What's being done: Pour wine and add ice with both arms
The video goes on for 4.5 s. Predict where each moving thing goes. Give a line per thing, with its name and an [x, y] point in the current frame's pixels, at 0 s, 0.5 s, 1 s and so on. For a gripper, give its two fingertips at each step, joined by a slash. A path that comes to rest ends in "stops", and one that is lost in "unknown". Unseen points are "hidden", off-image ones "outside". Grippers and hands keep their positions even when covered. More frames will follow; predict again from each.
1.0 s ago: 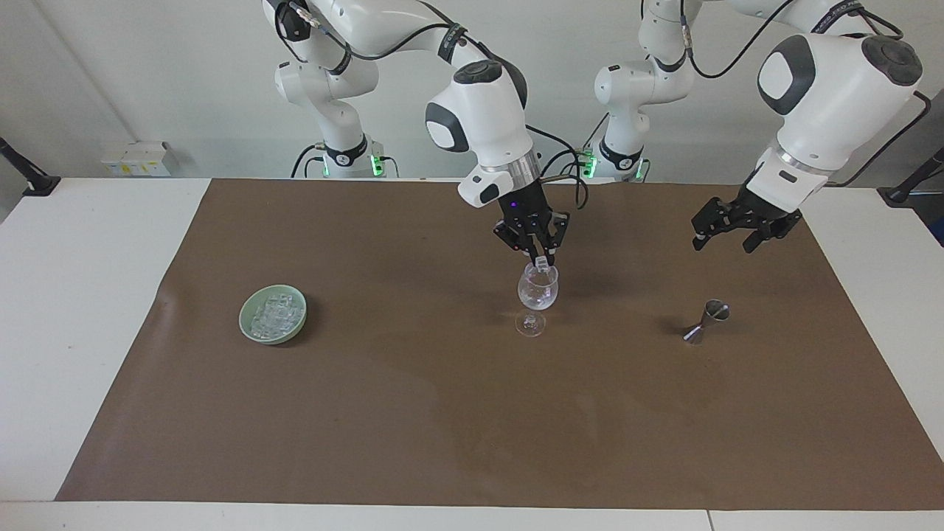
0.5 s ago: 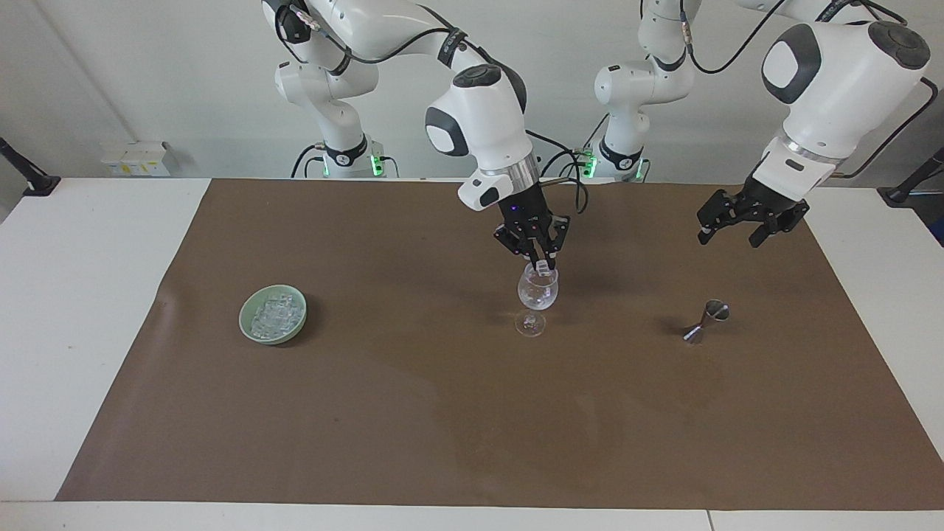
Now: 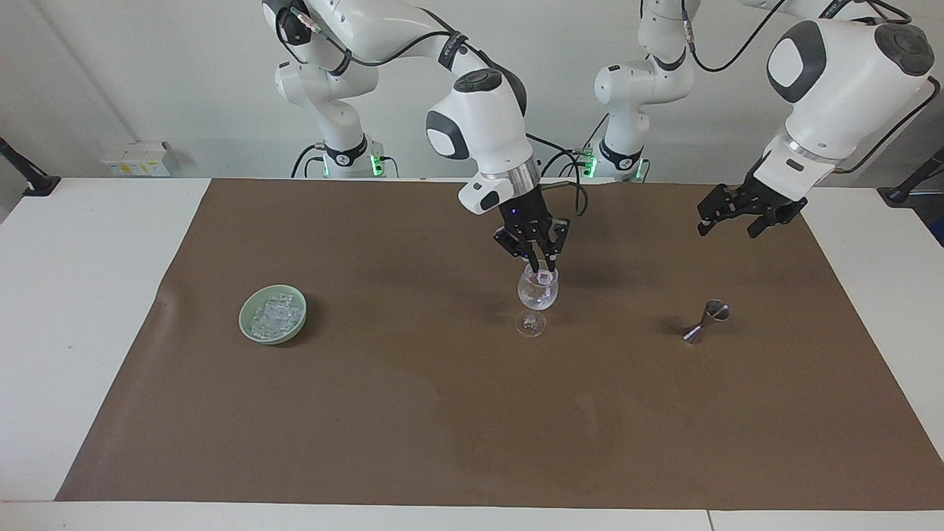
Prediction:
robot's left gripper: [705, 232]/[751, 234] [713, 231]/[759, 232] [719, 229]/[766, 229] [739, 221]/[787, 220] [742, 212]/[790, 210] [742, 212]/[790, 210] [752, 209]/[802, 205] stops
robot's right gripper: [538, 270]/[552, 269] [534, 269]/[557, 268] [504, 272]/[551, 270] [423, 275]/[472, 280] [350, 258]/[398, 270] [281, 249]/[331, 260] [245, 224]/[295, 235] [206, 202]/[257, 212] [210, 182]/[261, 189] [205, 183]/[256, 189]

